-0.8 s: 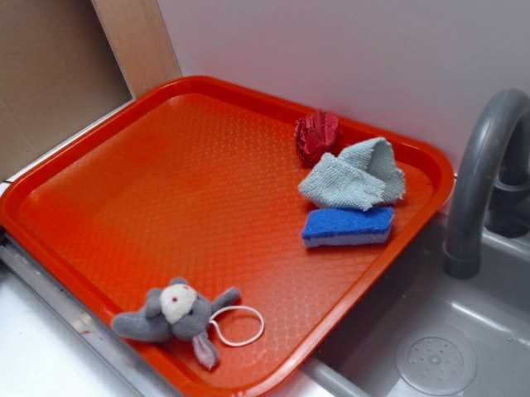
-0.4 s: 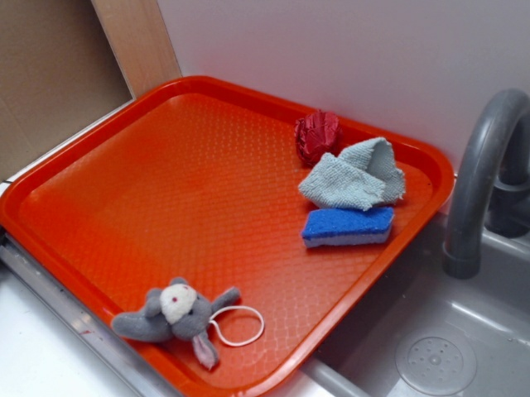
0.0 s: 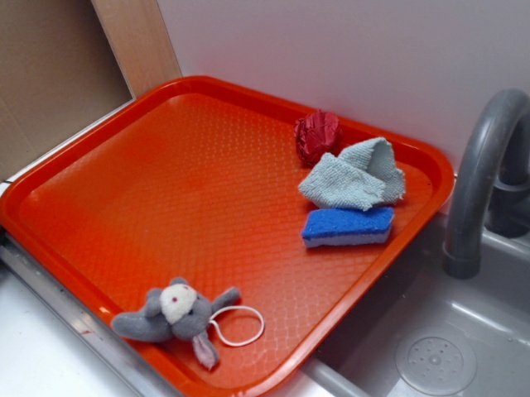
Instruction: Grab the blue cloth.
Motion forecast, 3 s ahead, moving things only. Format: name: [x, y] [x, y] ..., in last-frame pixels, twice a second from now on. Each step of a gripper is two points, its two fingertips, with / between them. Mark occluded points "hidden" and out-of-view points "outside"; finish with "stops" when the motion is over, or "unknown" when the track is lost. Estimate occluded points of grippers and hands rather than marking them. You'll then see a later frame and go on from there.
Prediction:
light blue cloth: [354, 175] [354, 175] [354, 175] [355, 175] [359, 180] [351, 182] [319, 173]
robot's right gripper: outside outside/[120, 21] [242, 62]/[264, 94] [323, 148]/[341, 186] [362, 174]/[376, 208] [349, 180]/[358, 199] [282, 101]/[292, 115]

